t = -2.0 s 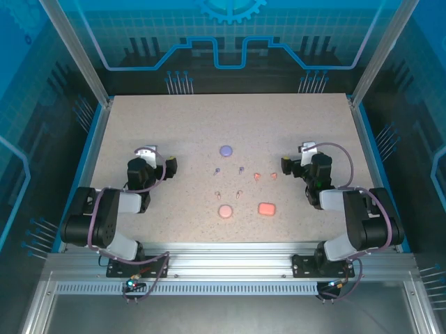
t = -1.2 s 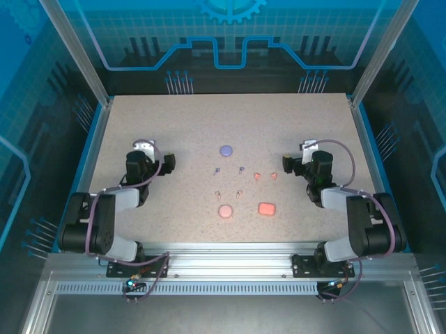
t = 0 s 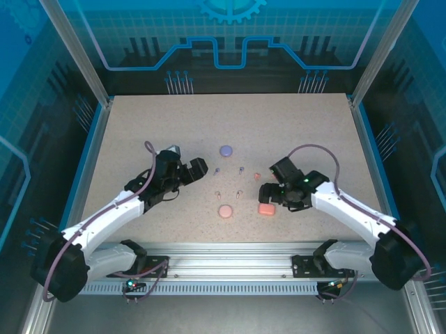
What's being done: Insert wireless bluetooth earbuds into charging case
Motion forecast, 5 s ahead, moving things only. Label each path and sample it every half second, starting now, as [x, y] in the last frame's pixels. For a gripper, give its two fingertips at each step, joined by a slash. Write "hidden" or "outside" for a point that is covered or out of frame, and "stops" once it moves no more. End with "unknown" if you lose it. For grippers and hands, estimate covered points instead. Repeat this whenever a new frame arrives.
coral rectangular charging case: [266, 209] [266, 209] [266, 209] [266, 209] [266, 209] [268, 209] [268, 209] [264, 180] [256, 163] [247, 160] [247, 160]
robot's left gripper: [181, 172]/[202, 164] [186, 178]/[206, 168] [188, 178]/[208, 169] [190, 178]/[210, 169] [191, 176]/[212, 167] [194, 177]/[214, 168] [195, 174]/[214, 165] [205, 172]/[221, 162] [229, 177]/[244, 174] [240, 168]/[250, 166] [242, 163]/[248, 161]
robot's right gripper: [267, 194]/[290, 199] [257, 197]/[280, 202] [258, 201]/[280, 206] [259, 205]/[280, 210] [260, 205]/[279, 210] [262, 205]/[279, 209] [262, 204]/[276, 208] [262, 171]/[272, 180] [256, 153]/[263, 165] [246, 151]/[253, 163] [245, 152]/[252, 164]

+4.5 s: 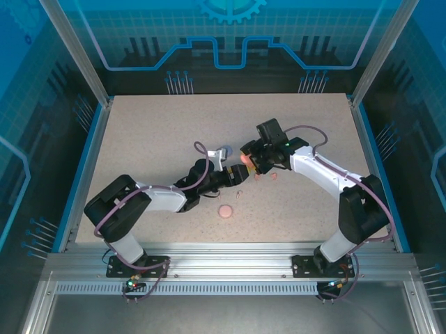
robot's left gripper: [239, 168]/[250, 167] [242, 163]/[248, 161] [242, 158]/[247, 157] [243, 157]/[247, 156] [243, 158]/[248, 156] [242, 158]/[248, 156] [242, 157]/[247, 156] [242, 157]/[245, 156] [244, 158]/[247, 157] [237, 154]/[239, 153] [244, 152]/[246, 152]
robot's right gripper: [246, 151]/[253, 163] [245, 152]/[252, 164] [245, 151]/[251, 163] [245, 151]/[252, 163] [244, 151]/[251, 163] [244, 151]/[250, 163] [244, 151]/[250, 163] [244, 152]/[250, 164] [245, 146]/[254, 165] [274, 147]/[284, 163] [260, 151]/[271, 156]

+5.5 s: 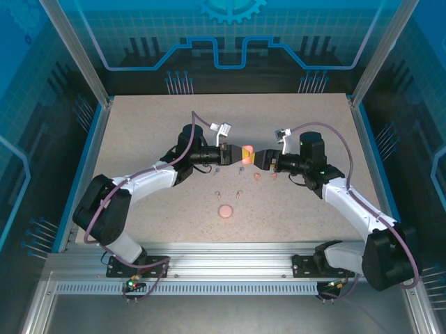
coral rectangular charging case: [247, 154] [247, 155] [247, 155] [248, 153] [247, 152] [248, 150] [252, 143] [249, 141] [246, 141] stops
robot's left gripper: [246, 151]/[248, 151] [246, 152]/[248, 152] [246, 152]/[248, 152] [247, 150]/[248, 150] [247, 149]/[249, 149] [245, 147]/[250, 147] [227, 136]/[240, 137] [234, 135]/[242, 140] [239, 138]/[243, 141] stops
robot's right gripper: [253, 154]/[262, 155] [259, 151]/[267, 154] [260, 152]/[268, 155] [255, 153]/[260, 156] [252, 153]/[255, 155] [253, 153]/[254, 153] [259, 145]/[259, 145] [258, 141]/[258, 141] [253, 141]/[253, 141] stops

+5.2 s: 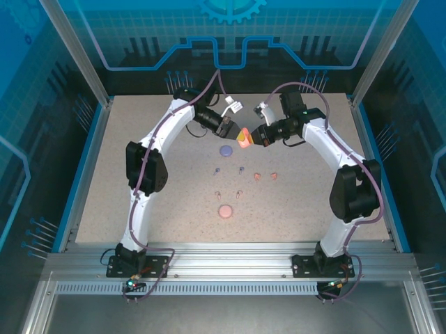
coral rectangular charging case: [245, 138] [240, 140] [234, 137] [218, 118] [208, 98] [206, 95] [206, 100] [206, 106] stops
robot's left gripper: [242, 140]/[243, 141] [240, 144]/[241, 144] [232, 132]/[235, 135] [212, 115]/[217, 117] [203, 96]/[208, 98] [204, 109]/[209, 110] [201, 107]/[206, 109] [203, 108]/[207, 110] stops
robot's right gripper: [252, 138]/[252, 138] [267, 131]/[275, 132] [278, 157]/[289, 162] [270, 162]/[282, 166] [259, 160]/[271, 163] [259, 160]/[271, 163] [258, 167]/[270, 170] [256, 170]/[266, 174] stops

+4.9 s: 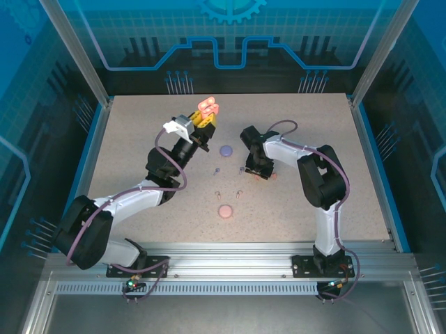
coral rectangular charging case: [208, 108] [209, 107] [210, 106] [211, 105] [213, 101] [216, 98] stops
coral earbud: [258, 177] [256, 169] [254, 161] [249, 148] [239, 120] [228, 92] [219, 93] [215, 95] [215, 96] hidden hidden
robot's left gripper: [204, 109]/[209, 111] [205, 109]/[209, 111] [206, 109]/[210, 112] [207, 104]/[212, 107] [208, 103]/[213, 105] [212, 99]/[217, 102] stops
robot's right gripper: [255, 171]/[263, 175] [258, 172]/[263, 175] [258, 168]/[262, 170] [252, 136]/[256, 138] [247, 94]/[251, 98] [234, 77]/[237, 80] [222, 82]/[226, 84] [222, 84]/[225, 86] [221, 85]/[224, 87] [219, 86]/[222, 88] [221, 90]/[225, 92]

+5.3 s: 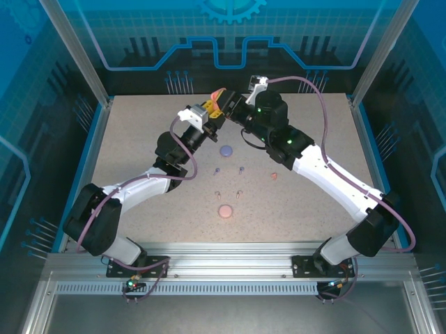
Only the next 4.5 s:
coral rectangular charging case: [220, 99] [215, 96] [210, 93] [206, 90] stops
robot's left gripper: [216, 99]/[221, 102] [216, 99]/[221, 102] [212, 96]/[217, 99] [201, 92]/[206, 95] stops
robot's right gripper: [223, 91]/[227, 95] [220, 88]/[229, 96] [251, 93]/[264, 104] [274, 141]/[291, 149] [272, 168]/[287, 169] [272, 171]/[283, 172] [272, 172]/[280, 173] stops

